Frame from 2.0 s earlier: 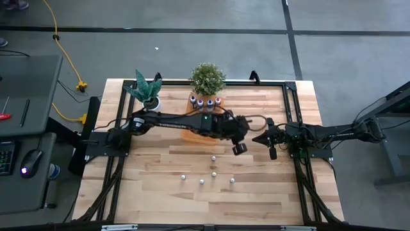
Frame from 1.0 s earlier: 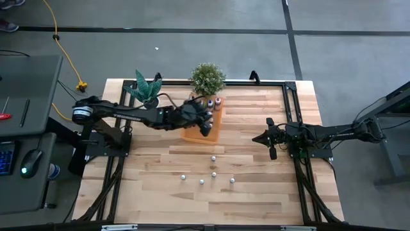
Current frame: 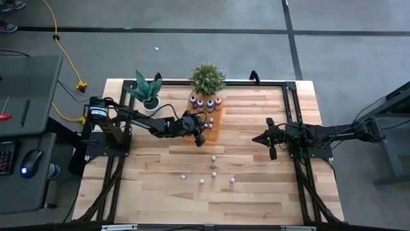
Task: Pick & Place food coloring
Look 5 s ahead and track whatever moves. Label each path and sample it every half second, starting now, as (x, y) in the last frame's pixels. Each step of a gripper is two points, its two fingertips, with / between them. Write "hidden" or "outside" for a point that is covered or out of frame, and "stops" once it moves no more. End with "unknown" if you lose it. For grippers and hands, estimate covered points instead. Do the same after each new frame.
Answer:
robot's left gripper: (206, 125)/(207, 127) (205, 121)/(207, 123) (206, 123)/(207, 125) (206, 122)/(207, 124) (206, 122)/(208, 125) (205, 121)/(207, 125) (210, 114)/(213, 118) (203, 118)/(204, 124) (179, 146)/(178, 152) (178, 164)/(176, 169) (181, 172)/(180, 177)

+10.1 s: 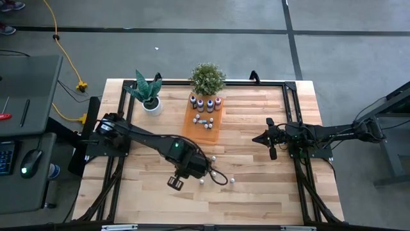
robot's left gripper: (189, 171)/(188, 173) (192, 163)/(191, 164) (199, 134)/(198, 135) (199, 124)/(199, 126) (197, 125)/(198, 126) (198, 125)/(199, 126) (198, 124)/(200, 128) (198, 121)/(200, 126) (201, 113)/(204, 121) (206, 121)/(205, 131) (197, 153)/(191, 161)

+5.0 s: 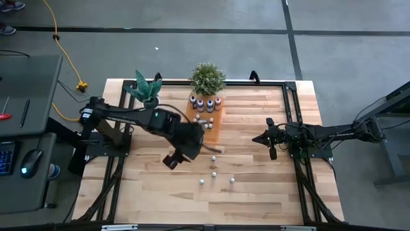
robot's left gripper: (197, 153)/(191, 161) (196, 175)/(189, 181) (200, 176)/(194, 183) (203, 174)/(198, 181) (204, 176)/(200, 184) (204, 178)/(200, 186) (205, 177)/(201, 185) (205, 177)/(201, 185) (204, 178)/(201, 184) stops

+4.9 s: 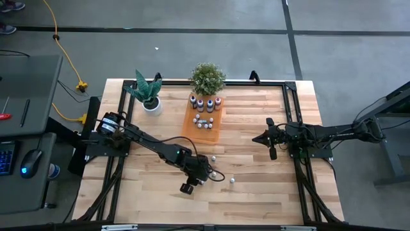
robot's left gripper: (203, 181)/(201, 185) (203, 181)/(202, 183) (203, 181)/(202, 183) (203, 176)/(203, 178) (203, 165)/(202, 166) (198, 140)/(198, 141) (202, 118)/(203, 119) (190, 117)/(191, 118) (194, 123)/(195, 123) stops

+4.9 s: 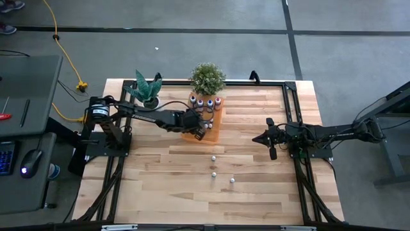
robot's left gripper: (195, 124)/(196, 125) (195, 124)/(197, 126) (194, 122)/(198, 126) (196, 114)/(199, 118) (208, 120)/(209, 126) (208, 140)/(207, 147) (210, 160)/(207, 166) (213, 169)/(207, 175) (217, 173)/(210, 181) (218, 174)/(211, 181) (217, 169)/(211, 177)

